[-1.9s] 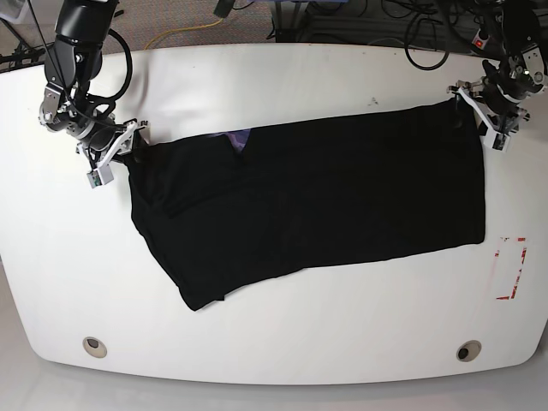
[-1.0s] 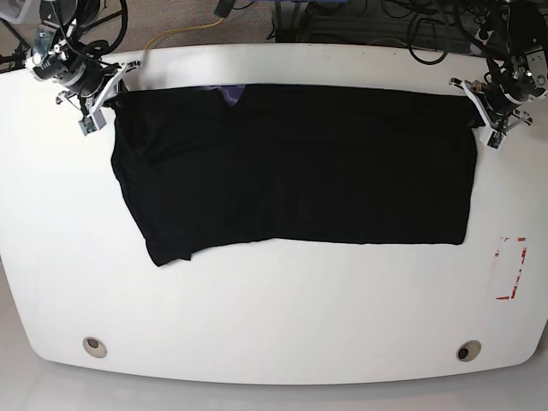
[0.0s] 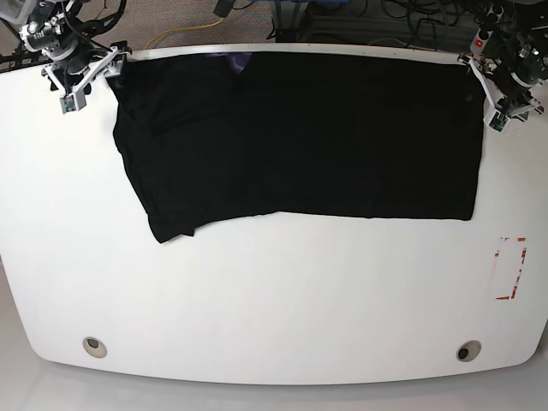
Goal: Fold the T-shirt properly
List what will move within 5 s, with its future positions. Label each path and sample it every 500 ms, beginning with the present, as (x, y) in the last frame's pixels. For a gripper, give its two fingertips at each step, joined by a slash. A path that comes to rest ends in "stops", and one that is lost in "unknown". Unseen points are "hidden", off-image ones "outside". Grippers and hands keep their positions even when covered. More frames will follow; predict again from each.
black T-shirt with colorful print: (295, 138) (295, 138) (295, 138) (295, 138) (295, 138) (295, 138) (295, 138) (295, 139) (295, 145) (295, 141) (295, 122)
robot's left gripper: (488, 110)/(465, 97) (499, 160)/(474, 145) (501, 191)/(475, 181) (482, 219)/(457, 213) (475, 224)/(450, 219) (479, 227)/(449, 228) (477, 224)/(449, 225) (456, 224)/(453, 223) (465, 233)/(463, 233) (477, 222)/(475, 221) (484, 192)/(483, 191)
robot's right gripper: (121, 86)/(89, 90) (104, 138)/(72, 140) (125, 200)/(96, 201) (159, 240)/(133, 242) (165, 242)/(155, 243) (172, 242)/(150, 242) (174, 240)/(146, 239) (163, 231)/(163, 231) (156, 245)/(155, 245) (131, 226)/(130, 227) (122, 184)/(121, 185)

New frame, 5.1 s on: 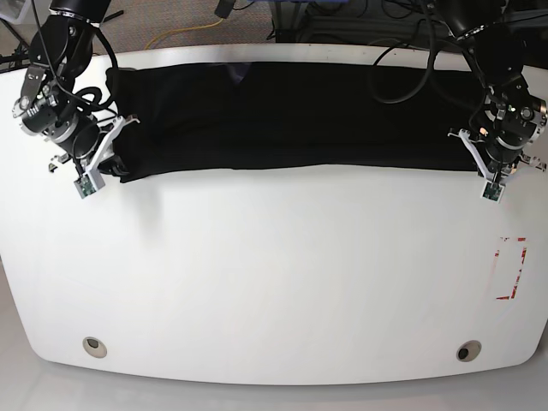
black T-shirt with colorful print: (295, 117) (295, 114) (295, 111) (296, 110) (296, 121) (277, 166) (277, 166) (277, 166) (279, 166) (267, 168) (246, 170)
robot's left gripper: (486, 184)/(484, 183) (485, 139)/(474, 134) (499, 153)/(467, 138) (471, 148)/(439, 131) (471, 137)/(441, 123) (444, 173)/(415, 158) (475, 183)/(442, 178) (458, 176)/(430, 177) (443, 169)/(439, 169) (412, 187)/(407, 184) (312, 193)/(307, 190)
robot's right gripper: (122, 173)/(121, 173) (135, 130)/(130, 132) (122, 125)/(88, 134) (166, 138)/(151, 143) (163, 131)/(154, 133) (143, 178)/(135, 179) (143, 181)/(135, 183) (145, 182)/(137, 183) (149, 184)/(141, 185) (155, 185)/(147, 186) (155, 184)/(147, 186)

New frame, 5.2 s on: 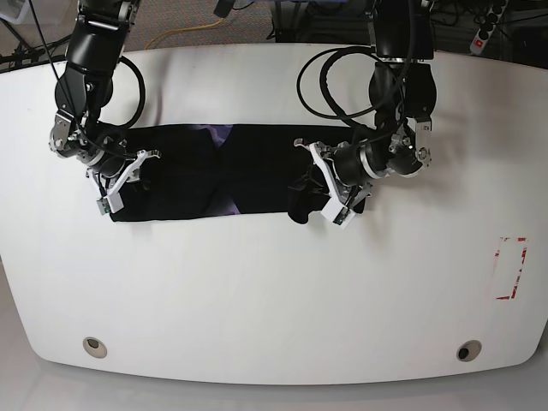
black T-shirt with colorful print: (237, 171) (236, 170) (236, 170) (235, 170) (235, 170) (232, 170) (229, 167) (236, 175) (253, 181) (262, 179) (267, 178)
robot's left gripper: (298, 194)/(294, 191) (299, 210)/(275, 201) (285, 229)/(256, 206) (368, 181)/(341, 167) (364, 182)/(337, 168) (366, 201)/(338, 187) (363, 189)/(337, 179) (347, 187)/(322, 177) (331, 183)/(305, 176) (330, 183)/(304, 176) (334, 185)/(311, 177)
robot's right gripper: (155, 185)/(148, 186) (155, 184)/(148, 185) (152, 183)/(144, 185) (116, 196)/(83, 191) (107, 190)/(82, 178) (129, 188)/(107, 175) (127, 174)/(125, 173) (137, 188)/(135, 188) (241, 200)/(238, 202) (276, 192)/(271, 195) (275, 185)/(238, 208)

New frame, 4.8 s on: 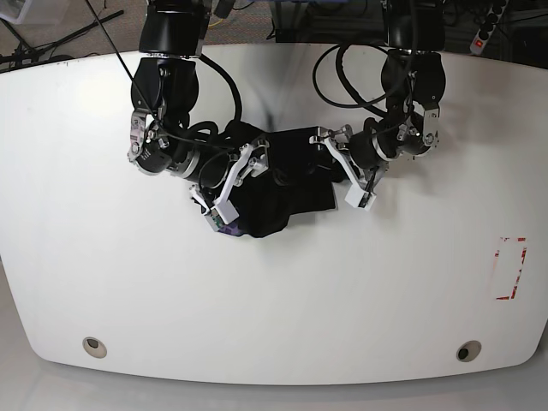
black T-shirt with colorful print: (267, 178) (267, 177) (266, 176) (267, 176) (271, 175) (272, 176) (273, 184) (291, 186) (324, 189) (339, 191) (400, 191)
robot's left gripper: (330, 184)/(304, 176) (368, 192)/(344, 183) (428, 179)/(403, 170) (453, 181)/(428, 170) (358, 186)/(337, 164) (288, 164)/(267, 143) (320, 165)/(301, 147) (363, 210)/(344, 192) (374, 242)/(353, 223) (349, 226)/(324, 211) (373, 211)/(342, 199)
robot's right gripper: (288, 184)/(253, 203) (251, 180)/(212, 202) (314, 138)/(286, 162) (366, 133)/(345, 162) (255, 215)/(227, 229) (238, 234)/(221, 240) (219, 211)/(209, 215) (228, 172)/(218, 179) (304, 141)/(294, 151) (279, 162)/(268, 171) (219, 182)/(206, 188)

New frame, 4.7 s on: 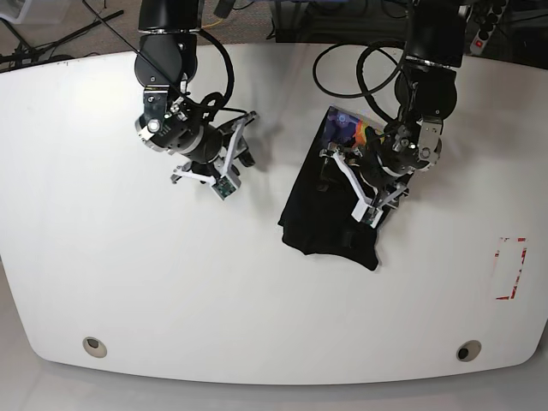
black T-shirt with colorful print: (339, 191) (441, 191) (499, 178) (527, 156) (538, 147) stops
robot's left gripper: (354, 209)/(321, 194) (433, 210)/(402, 204) (541, 167)/(513, 164) outside/(520, 199) (466, 207)/(427, 201) (432, 124)/(389, 116) (418, 28)/(376, 21) outside outside outside (394, 13)/(365, 11)
robot's right gripper: (246, 166)/(234, 174) (220, 185)/(206, 192) (218, 188)/(205, 195) (210, 190)/(196, 197) (172, 210)/(158, 214) (153, 135)/(140, 136) (150, 49)/(138, 50) outside outside (205, 13)/(195, 12) (206, 21)/(196, 21)

